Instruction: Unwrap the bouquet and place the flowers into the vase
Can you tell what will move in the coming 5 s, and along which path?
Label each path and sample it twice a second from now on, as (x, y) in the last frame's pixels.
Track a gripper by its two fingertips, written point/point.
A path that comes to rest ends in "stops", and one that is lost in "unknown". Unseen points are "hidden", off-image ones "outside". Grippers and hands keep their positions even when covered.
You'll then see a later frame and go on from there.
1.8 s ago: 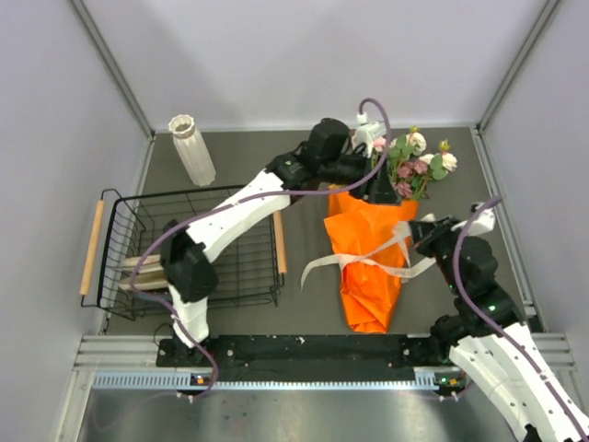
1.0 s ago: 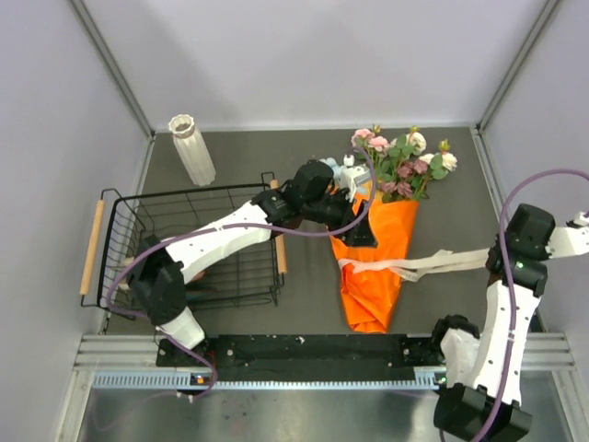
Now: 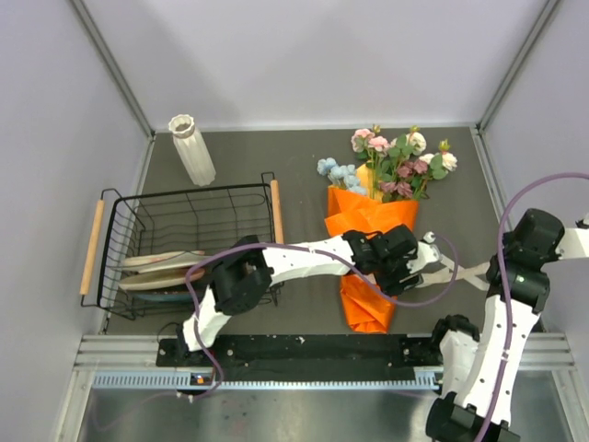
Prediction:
cream ribbon: (425, 274) (424, 276) (423, 278) (418, 279) (406, 278) (403, 278) (403, 278) (403, 278) (403, 278) (406, 277) (409, 276)
orange wrapping paper: (372, 254) (374, 254) (376, 254) (374, 254) (373, 254) (373, 254) (373, 254) (373, 254) (373, 254) (377, 255) (388, 257)
robot's left gripper: (391, 275)/(398, 294) (387, 276)/(387, 276) (358, 223)/(358, 223) (300, 233)/(300, 233) (295, 243)/(311, 246) (310, 218)/(333, 227) (271, 200)/(295, 209) (269, 205)/(293, 213) (273, 207)/(298, 215) (291, 212)/(315, 222) (363, 245)/(376, 253)
robot's right gripper: (527, 236)/(528, 238) (523, 236)/(524, 237) (513, 243)/(513, 245) (488, 268)/(489, 270) (470, 247)/(488, 275) (375, 262)/(403, 267) (346, 271)/(361, 267) (334, 270)/(349, 264) (341, 267)/(350, 264) (369, 264)/(369, 264) (428, 272)/(428, 272)

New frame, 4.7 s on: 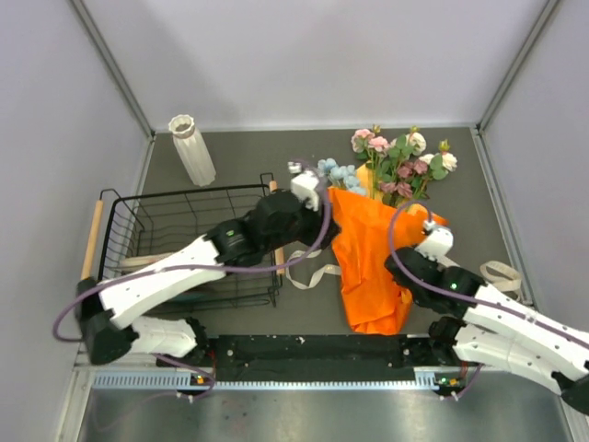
orange wrapping paper: (380, 256) (396, 259) (399, 261) (402, 262) (405, 264) (399, 265) (392, 266) (387, 267) (386, 267) (385, 267) (383, 270)
robot's left gripper: (323, 221)/(339, 229) (398, 266)/(410, 276) (398, 270)/(411, 283) (374, 248)/(389, 264) (351, 241)/(368, 257) (333, 226)/(352, 241) (327, 227)/(346, 238) (333, 244)/(342, 248) (340, 251)/(349, 255) (352, 262)/(359, 266) (357, 304)/(359, 306)
robot's right gripper: (401, 266)/(401, 266) (440, 270)/(445, 275) (476, 236)/(491, 251) (418, 242)/(428, 247) (395, 259)/(401, 262) (339, 247)/(344, 248) (311, 259)/(318, 261) (367, 238)/(377, 243) (353, 293)/(366, 299) (361, 328)/(371, 334) (368, 335)/(380, 340)

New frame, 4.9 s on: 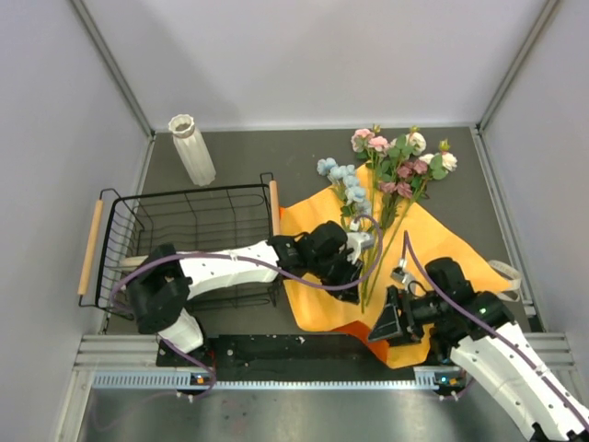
orange wrapping paper: (383, 269) (380, 279) stops
cream rose stem: (410, 213) (410, 213) (410, 213) (410, 213) (410, 213) (409, 213) (408, 213) (394, 204) (376, 192) (358, 191) (351, 187)
robot's left gripper: (355, 299)/(358, 302) (347, 324)/(348, 325) (356, 294)/(367, 304) (352, 270)/(367, 283) (345, 263)/(361, 277) (343, 264)/(359, 278) (343, 263)/(358, 278) (338, 253)/(354, 266) (346, 209)/(359, 217) (349, 210)/(357, 217) (357, 214)/(357, 214)
robot's right gripper: (368, 339)/(380, 345) (377, 265)/(395, 275) (398, 228)/(408, 236) (403, 199)/(409, 205) (406, 201)/(411, 206) (407, 206)/(408, 207) (407, 207)/(407, 207) (426, 178)/(426, 178) (374, 190)/(374, 190) (351, 199)/(351, 199) (347, 200)/(347, 200)

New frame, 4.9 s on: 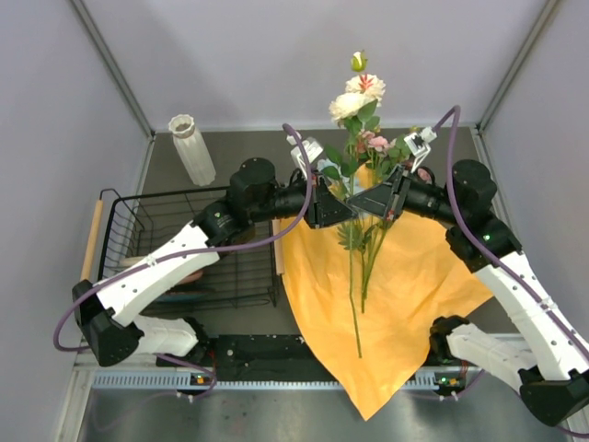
cream rose stem: (353, 190) (334, 166) (214, 79) (151, 28) (131, 17) (113, 17) (117, 27) (143, 58) (156, 74) (162, 79) (166, 82)
robot's left gripper: (357, 214)/(358, 214) (336, 200)/(336, 200) (237, 102)/(237, 102) (157, 40)/(157, 40) (134, 38)/(134, 38) (111, 16)/(111, 16) (127, 34)/(127, 34) (162, 87)/(162, 87) (170, 99)/(170, 99) (171, 96)/(171, 96) (173, 106)/(173, 106)
robot's right gripper: (347, 200)/(347, 200) (352, 191)/(370, 189) (376, 222)/(397, 217) (375, 233)/(396, 228) (369, 227)/(392, 222) (366, 226)/(390, 222) (366, 226)/(389, 222) (363, 226)/(386, 222) stops

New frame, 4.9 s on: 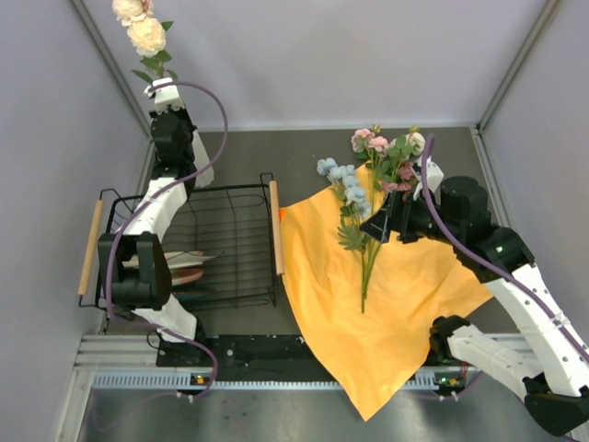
cream rose stem: (166, 82) (168, 83) (180, 96) (195, 114) stops
dusky mauve rose stem: (389, 223) (389, 223) (389, 223) (389, 223) (389, 221) (391, 221) (404, 196) (398, 178) (378, 167) (373, 165) (343, 149)
robot's left gripper: (174, 106)/(174, 106) (168, 125)/(187, 119) (197, 120)/(224, 116) (323, 193)/(338, 204) (343, 209)/(358, 220) (343, 207)/(359, 218) (349, 207)/(364, 216) (360, 192)/(370, 197) (367, 204)/(373, 207) (373, 206)/(377, 208) (358, 198)/(358, 198)
robot's right gripper: (360, 227)/(383, 223) (359, 227)/(383, 224) (370, 198)/(392, 205) (384, 214)/(394, 218) (384, 224)/(391, 228) (386, 228)/(387, 228) (410, 208)/(410, 209) (377, 199)/(378, 199) (372, 188)/(372, 188) (366, 191)/(367, 191) (367, 182)/(380, 182)

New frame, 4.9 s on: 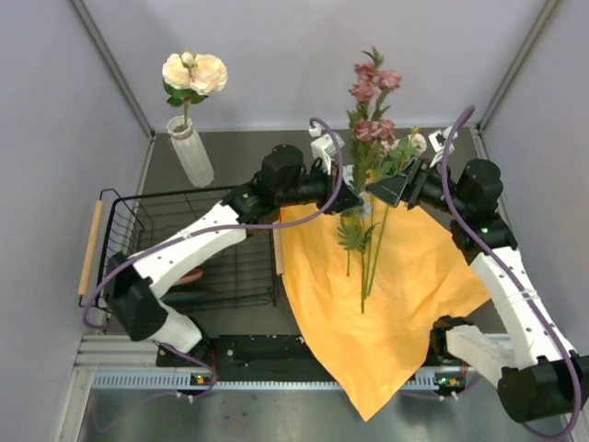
dusky mauve rose stem: (365, 157) (166, 91) (121, 78) (117, 79) (112, 79) (126, 90) (142, 127) (148, 125) (153, 121) (157, 117) (157, 119)
robot's left gripper: (362, 201)/(362, 201) (229, 133)/(229, 133) (125, 105)/(125, 105) (133, 91)/(133, 91) (143, 86)/(143, 86) (156, 104)/(156, 104) (157, 123)/(177, 113) (166, 129)/(193, 117) (160, 119)/(187, 108) (192, 171)/(218, 160) (278, 195)/(297, 199)
robot's right gripper: (366, 186)/(375, 184) (386, 172)/(407, 173) (383, 179)/(404, 182) (382, 183)/(403, 186) (380, 184)/(402, 187) (379, 185)/(401, 188) (377, 192)/(398, 196) (374, 198)/(394, 203) (374, 202)/(394, 207) (370, 209)/(390, 214) (374, 216)/(392, 223)

